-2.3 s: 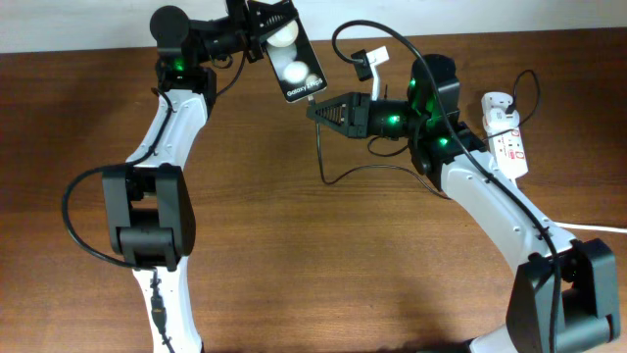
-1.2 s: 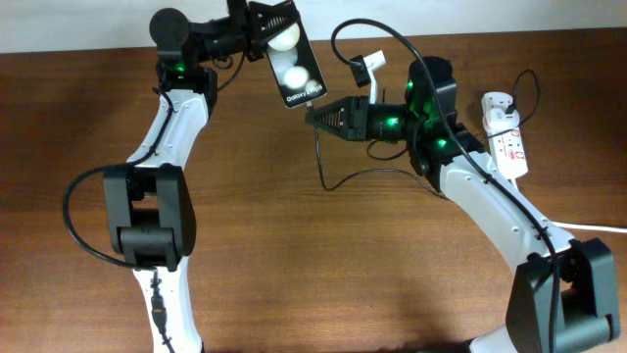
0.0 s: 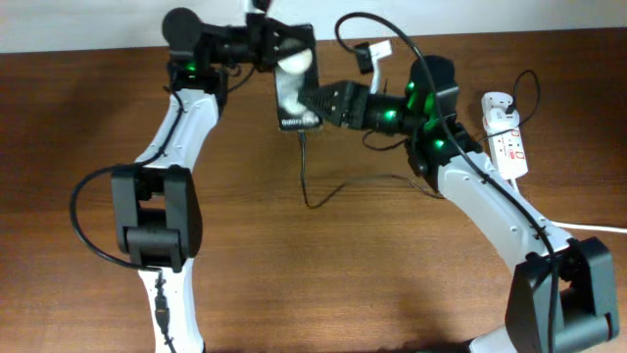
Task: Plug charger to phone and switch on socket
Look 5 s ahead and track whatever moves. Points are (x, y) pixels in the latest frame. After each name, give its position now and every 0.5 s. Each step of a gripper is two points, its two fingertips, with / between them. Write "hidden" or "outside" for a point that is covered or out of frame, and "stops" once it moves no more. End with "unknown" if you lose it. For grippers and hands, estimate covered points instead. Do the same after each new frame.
black Galaxy phone: (297, 77) (233, 70) (265, 76) (291, 111) (312, 141) (320, 147) (320, 154) (320, 161) (315, 165) (308, 167) (307, 168)
black charger cable: (409, 181) (386, 169) (397, 179) (408, 187) (417, 193) stops
robot's left gripper: (312, 41)/(312, 40) (247, 36)/(247, 35) (279, 43)/(279, 42) (300, 53)/(300, 52) (321, 124)/(322, 124) (333, 122)/(334, 121) (333, 130)/(334, 129) (330, 142)/(339, 136) (314, 148)/(342, 130) (292, 150)/(326, 134) (264, 93)/(308, 94)
robot's right gripper: (301, 98)/(315, 101) (305, 111)/(326, 118) (382, 104)/(421, 114) (384, 105)/(424, 114) stops

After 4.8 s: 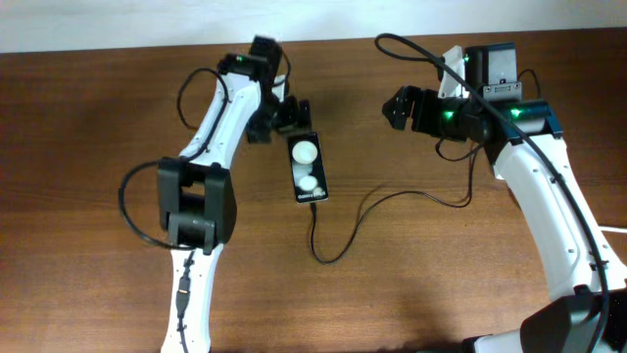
robot's left gripper: (273, 143)/(311, 133) (263, 78)/(308, 82) stops
robot's right gripper: (386, 108)/(426, 118) (387, 111)/(428, 120) (461, 109)/(495, 128) (519, 115)/(555, 132) (495, 122)/(525, 134) (486, 117)/(517, 126) (484, 119)/(515, 130) (481, 117)/(512, 127) (475, 121)/(504, 133) (482, 119)/(514, 130) (484, 115)/(514, 128)

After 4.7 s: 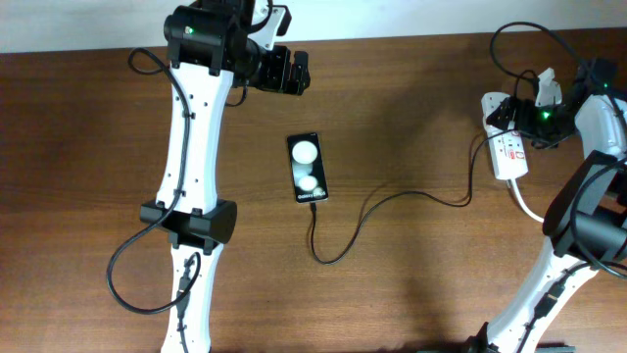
robot's left gripper: (263, 78)/(308, 81) (263, 78)/(308, 81) (263, 78)/(308, 82) (263, 78)/(308, 81) (263, 78)/(308, 81) (263, 78)/(308, 81) (263, 78)/(308, 82) (261, 78)/(307, 81) (255, 88)/(300, 102) (211, 172)/(260, 186) (184, 212)/(234, 219)
robot's right gripper: (488, 119)/(520, 131) (483, 115)/(514, 127) (485, 117)/(515, 130) (482, 116)/(513, 130) (474, 123)/(503, 138) (503, 131)/(540, 150) (533, 125)/(581, 147) stops

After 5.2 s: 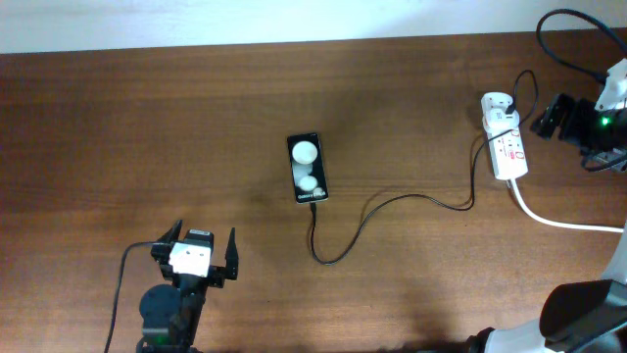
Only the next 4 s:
robot's left gripper: (182, 222)/(232, 229) (169, 222)/(222, 227) stops
robot's right gripper: (533, 125)/(581, 148) (533, 125)/(581, 148) (533, 126)/(581, 148) (504, 126)/(554, 138) (468, 174)/(525, 172) (455, 210)/(507, 209) (442, 211)/(493, 209) stops

